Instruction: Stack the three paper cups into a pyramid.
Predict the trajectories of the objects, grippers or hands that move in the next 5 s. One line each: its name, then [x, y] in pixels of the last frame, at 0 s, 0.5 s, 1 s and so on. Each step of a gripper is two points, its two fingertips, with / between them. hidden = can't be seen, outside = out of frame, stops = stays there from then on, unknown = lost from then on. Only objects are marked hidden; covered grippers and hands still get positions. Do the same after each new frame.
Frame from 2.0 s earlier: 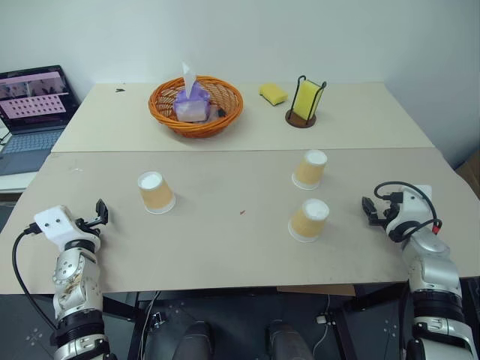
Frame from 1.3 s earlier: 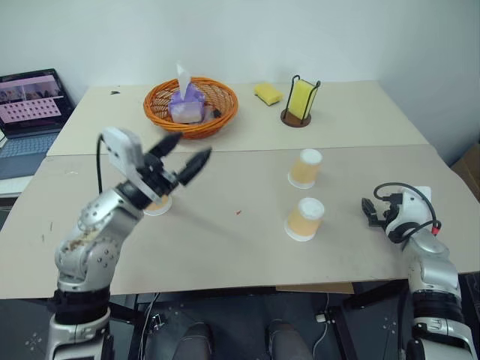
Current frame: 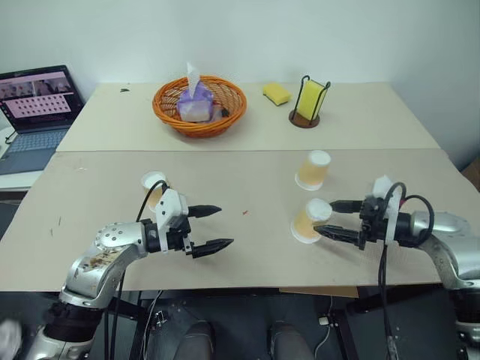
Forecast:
tan paper cup: [309, 220] [309, 220] [309, 219] [264, 196] [230, 206] [228, 203] stops
tan paper cup: [310, 169] [310, 169] [310, 169] [310, 169] [310, 169] hidden hidden [309, 169] [308, 169] [307, 169] [299, 182]
left gripper: [222, 209]/[234, 240] [219, 213]/[232, 243] [216, 211]/[229, 241] [210, 214]/[225, 243] [206, 214]/[223, 243] [205, 214]/[223, 242] stops
right gripper: [326, 205]/[313, 228] [314, 196]/[304, 219] [310, 197]/[301, 216] [265, 172]/[256, 194] [230, 182]/[224, 205] [237, 178]/[232, 204] [245, 175]/[241, 203] [283, 163]/[269, 184] [300, 157]/[282, 171] [318, 151]/[295, 157] [308, 163]/[288, 174]

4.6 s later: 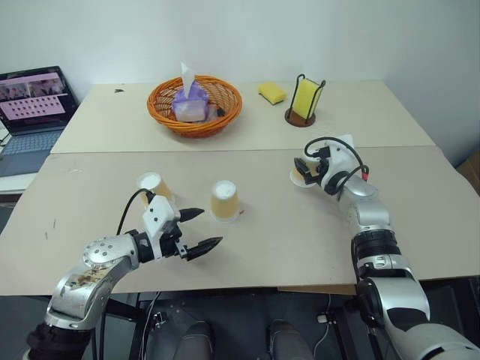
tan paper cup: [307, 169] [297, 186] [283, 200] [257, 202] [250, 202] stops
tan paper cup: [157, 193] [157, 193] [157, 193] [157, 193] [157, 193] [157, 193] [159, 192] [162, 189] [166, 186] [168, 186] [170, 186]
left gripper: [205, 211]/[223, 238] [204, 212]/[223, 238] [204, 212]/[223, 239] [203, 212]/[222, 239] [203, 213]/[221, 239] [199, 210]/[220, 234] [165, 201]/[195, 213] [145, 189]/[181, 193] [148, 179]/[183, 180] [151, 173]/[184, 173] [155, 171]/[180, 171]
right gripper: [318, 151]/[295, 157] [306, 166]/[287, 179] [290, 178]/[274, 197] [261, 181]/[247, 201] [252, 181]/[240, 202] [249, 174]/[237, 197] [261, 161]/[248, 184] [287, 158]/[271, 180] [309, 164]/[291, 184] [309, 169]/[291, 189] [308, 171]/[289, 190]

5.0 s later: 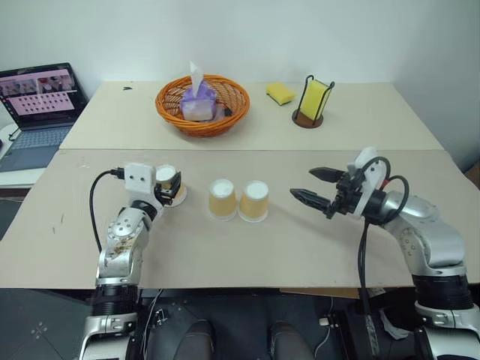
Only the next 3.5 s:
tan paper cup: [170, 186] [200, 174] [229, 161] [236, 165] [234, 168] [233, 172] [235, 171] [237, 171]
left gripper: [155, 171]/[180, 171] [192, 154]/[211, 164] [230, 136]/[241, 156] [239, 138]/[249, 160] [239, 140]/[248, 163] [245, 137]/[249, 158] [168, 147]/[191, 158] [92, 158]/[132, 157]
right gripper: [308, 171]/[289, 190] [313, 175]/[293, 192] [318, 178]/[296, 194] [320, 181]/[298, 195] [320, 180]/[298, 194] [319, 180]/[297, 195] [333, 171]/[306, 183] [347, 162]/[315, 171]

